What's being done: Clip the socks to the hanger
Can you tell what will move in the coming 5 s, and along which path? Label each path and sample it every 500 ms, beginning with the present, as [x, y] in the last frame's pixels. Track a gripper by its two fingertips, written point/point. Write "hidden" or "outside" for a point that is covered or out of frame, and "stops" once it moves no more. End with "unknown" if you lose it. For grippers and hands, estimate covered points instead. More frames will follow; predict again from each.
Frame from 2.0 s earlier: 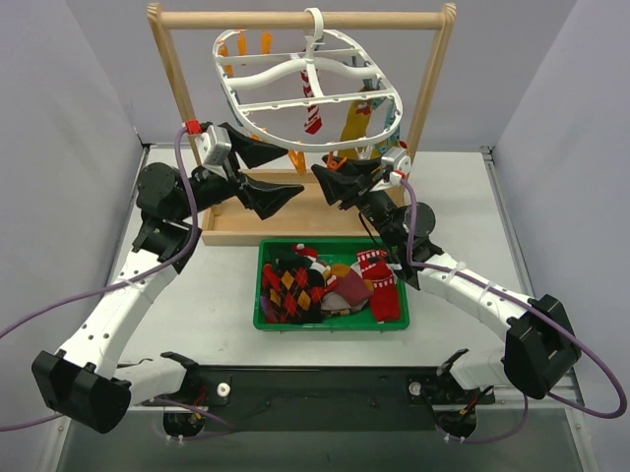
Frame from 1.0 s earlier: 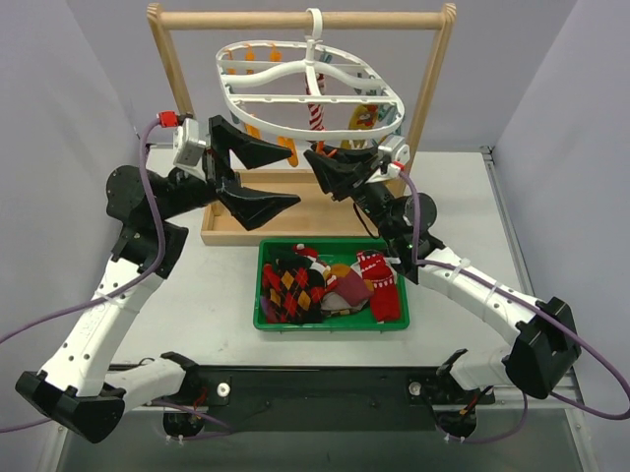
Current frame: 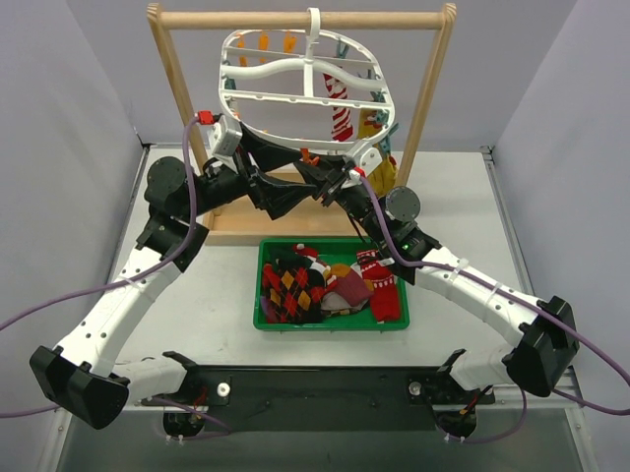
red white striped sock: [339, 105] [331, 104] [335, 104] [326, 100] [325, 98] [331, 98] [325, 101] [327, 101] [324, 102] [330, 103] [341, 99]
yellow patterned sock: [369, 136] [360, 140] [362, 141] [356, 140] [356, 138] [360, 134] [355, 135] [359, 135] [356, 135] [361, 136] [364, 132]
yellow patterned sock: [381, 177] [368, 187] [372, 183] [364, 185] [367, 183] [372, 179] [374, 181] [375, 181] [374, 181] [375, 181] [382, 177]
robot's left gripper: [300, 152]/[315, 183] [288, 138]/[308, 164] [291, 136]/[312, 161] [295, 135]/[314, 159] [305, 144]/[311, 151] [306, 144]/[311, 150] [305, 143]/[309, 149] [305, 144]/[309, 149] [305, 144]/[309, 149] [298, 146]/[302, 151] [296, 145]/[310, 163]
robot's right gripper: [295, 161]/[298, 157] [292, 159]/[296, 155] [290, 159]/[293, 155] [289, 159]/[293, 155] [290, 159]/[294, 155] [289, 177]/[300, 166] [295, 172]/[303, 164] [299, 169]/[304, 164] [291, 171]/[296, 166] [291, 171]/[294, 168] [296, 167]/[299, 165]

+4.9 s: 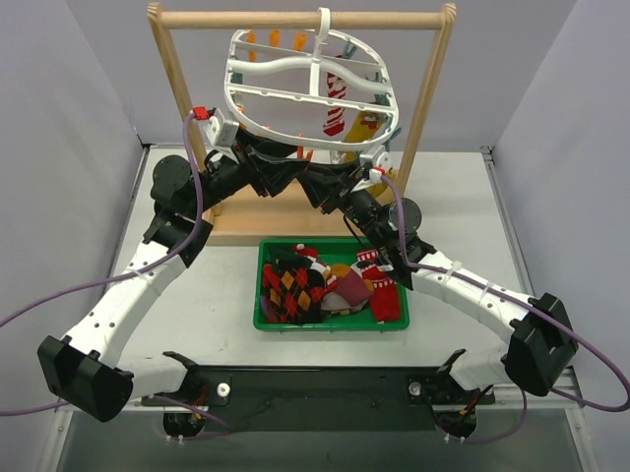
red white striped sock: [336, 98] [356, 100] [346, 96] [342, 95] [343, 95] [350, 96] [361, 98] [359, 94] [356, 94] [353, 94] [348, 92]
yellow patterned sock: [361, 133] [373, 132] [372, 133] [369, 134] [370, 134] [375, 134] [379, 135] [375, 137] [373, 138] stops
yellow patterned sock: [380, 177] [387, 178] [383, 180] [378, 179] [376, 178] [379, 178] [380, 176] [376, 183] [376, 188] stops
robot's left gripper: [296, 144]/[308, 159] [299, 144]/[316, 168] [301, 138]/[316, 156] [302, 146]/[309, 154] [297, 145]/[304, 150] [295, 147]/[301, 152] [292, 146]/[298, 150] [292, 152]/[298, 156] stops
robot's right gripper: [295, 168]/[298, 165] [295, 167]/[298, 164] [294, 168]/[297, 165] [293, 171]/[296, 168] [292, 170]/[295, 166] [291, 165]/[300, 157] [307, 208]/[328, 188] [321, 266]/[337, 248] [339, 286]/[353, 276] [329, 273]/[339, 265] [297, 269]/[306, 261]

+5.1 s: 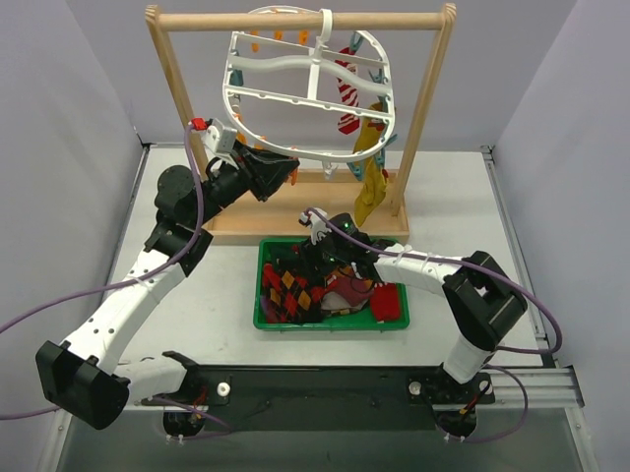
black red argyle sock: [300, 290] [300, 289] [305, 280] [305, 263] [301, 240] [302, 232] [308, 226] [315, 223] [315, 229] [319, 211] [325, 223]
robot's right gripper: [297, 274]/[306, 266] [296, 268]/[302, 263] [303, 257]/[303, 256] [301, 240]/[301, 240] [300, 216]/[300, 216] [302, 197]/[302, 196] [305, 191]/[305, 191] [317, 192]/[318, 192] [316, 189]/[316, 189] [322, 178]/[323, 178] [327, 182]/[327, 181]

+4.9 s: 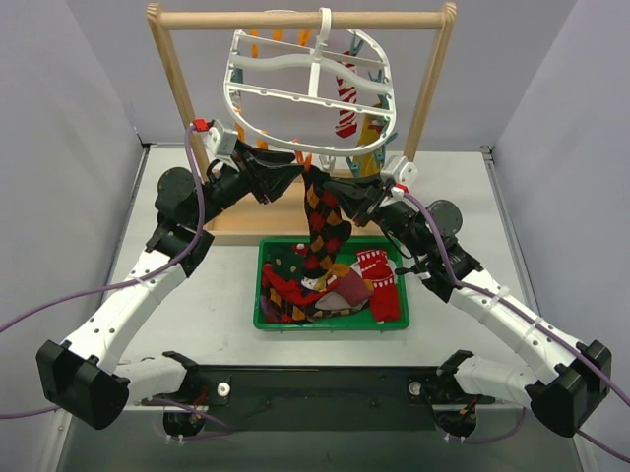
white round clip hanger: [310, 86] [316, 89] [318, 91] [318, 91] [318, 91] [319, 90] [319, 90] [319, 89] [321, 89] [330, 89] [330, 88]
black red argyle sock: [324, 223] [334, 220] [358, 211] [362, 217] [364, 217] [368, 216] [371, 215] [370, 215] [366, 214] [361, 209] [345, 206]
red white striped sock: [346, 94] [355, 91] [332, 87] [322, 87] [322, 89] [323, 89] [324, 89] [326, 90] [325, 91] [343, 94] [335, 96]
yellow patterned sock: [370, 136] [378, 131] [365, 124] [366, 120] [364, 121] [364, 122] [363, 123] [367, 123] [363, 123] [380, 126] [377, 123]
yellow patterned sock: [373, 184] [382, 175] [389, 168] [395, 166] [395, 166] [396, 166] [397, 165] [398, 165] [397, 165] [404, 165] [398, 168]
robot's left gripper: [293, 154]/[303, 164] [273, 157]/[295, 177] [230, 145]/[255, 163] [249, 150]/[273, 166] [259, 139]/[283, 156] [260, 129]/[285, 142] [263, 127]/[284, 139] [262, 124]/[284, 137] [263, 120]/[281, 131] [270, 125]/[279, 132] [275, 127]/[284, 134]
robot's right gripper: [326, 181]/[326, 181] [336, 183]/[337, 182] [361, 175]/[362, 175] [366, 175]/[366, 175] [365, 177]/[366, 176] [371, 177]/[372, 176] [377, 176]/[378, 175] [377, 177]/[378, 177] [379, 179]/[379, 179] [380, 180]/[380, 179] [375, 182]/[400, 170]

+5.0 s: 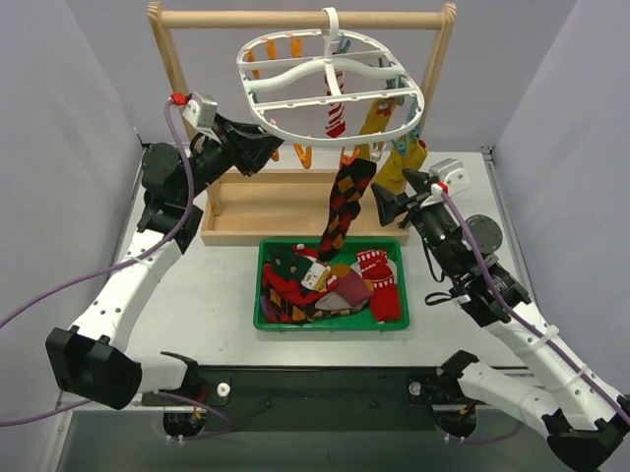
white round clip hanger: [330, 88] [328, 89] [325, 89] [299, 87] [296, 87] [296, 88] [295, 88] [294, 88] stops
black red argyle sock: [345, 206] [356, 199] [373, 209] [366, 196] [364, 195] [372, 184] [359, 191] [361, 195] [363, 198] [356, 203] [369, 190]
red white striped sock: [335, 96] [327, 89] [306, 92] [276, 85] [257, 88] [254, 87] [263, 88] [266, 89] [266, 90] [268, 90] [254, 89]
yellow patterned sock: [377, 123] [372, 116] [355, 116] [335, 111] [312, 110] [320, 105] [328, 105] [331, 107] [331, 110] [331, 111] [317, 109]
yellow patterned sock: [398, 168] [406, 157] [406, 156] [388, 146] [363, 134] [364, 126] [376, 133] [379, 135] [379, 133] [383, 134] [375, 132]
robot's left gripper: [275, 127]/[284, 134] [299, 141]/[307, 149] [306, 144]/[313, 151] [304, 142]/[312, 148] [304, 142]/[312, 149] [290, 143]/[311, 162] [287, 145]/[308, 156] [280, 135]/[290, 140] [285, 137]/[300, 149] [292, 154]/[305, 164] [295, 149]/[300, 153]
robot's right gripper: [375, 182]/[400, 170] [338, 181]/[361, 156] [291, 196]/[307, 175] [288, 183]/[303, 167] [293, 171]/[298, 167] [306, 162]/[309, 160] [300, 167]/[304, 164] [310, 167]/[314, 164] stops

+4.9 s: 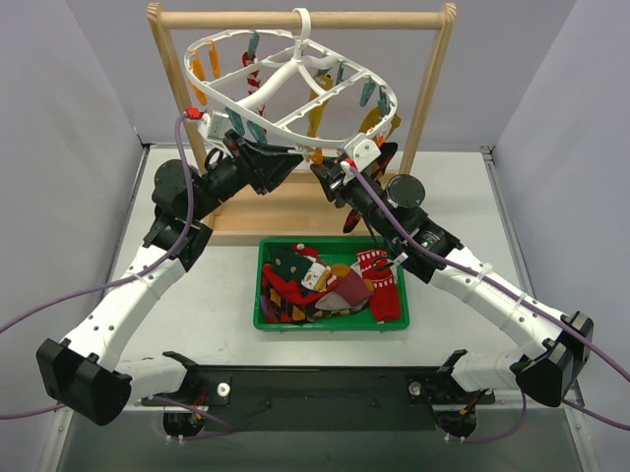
black red argyle sock: [370, 189] [363, 197] [361, 194] [364, 196] [366, 197] [363, 197] [344, 203] [346, 203] [344, 203] [357, 198] [348, 200]
red white striped sock: [254, 89] [252, 89] [254, 88] [267, 86] [276, 88] [279, 89] [264, 86] [272, 87] [268, 88] [273, 84] [284, 86]
yellow patterned sock: [317, 109] [318, 112] [319, 106] [332, 106] [338, 106] [338, 107] [323, 111] [332, 109] [329, 111] [334, 107] [343, 106]
yellow patterned sock: [375, 131] [371, 139] [368, 128] [375, 139] [382, 143] [387, 144] [379, 147] [383, 147] [381, 147] [380, 143] [386, 145]
robot's left gripper: [295, 149]/[301, 154] [290, 144]/[294, 147] [254, 133]/[271, 144] [284, 144]/[298, 165] [294, 147]/[311, 160] [287, 149]/[306, 162] [282, 146]/[303, 156] [288, 146]/[306, 153] [291, 145]/[306, 150] [297, 145]/[304, 149] [297, 145]/[303, 148]
robot's right gripper: [312, 164]/[316, 161] [312, 164]/[316, 161] [318, 162]/[322, 159] [306, 168]/[310, 165] [299, 168]/[302, 165] [300, 169]/[304, 166] [300, 169]/[304, 166] [298, 170]/[302, 167] [297, 171]/[301, 168] stops

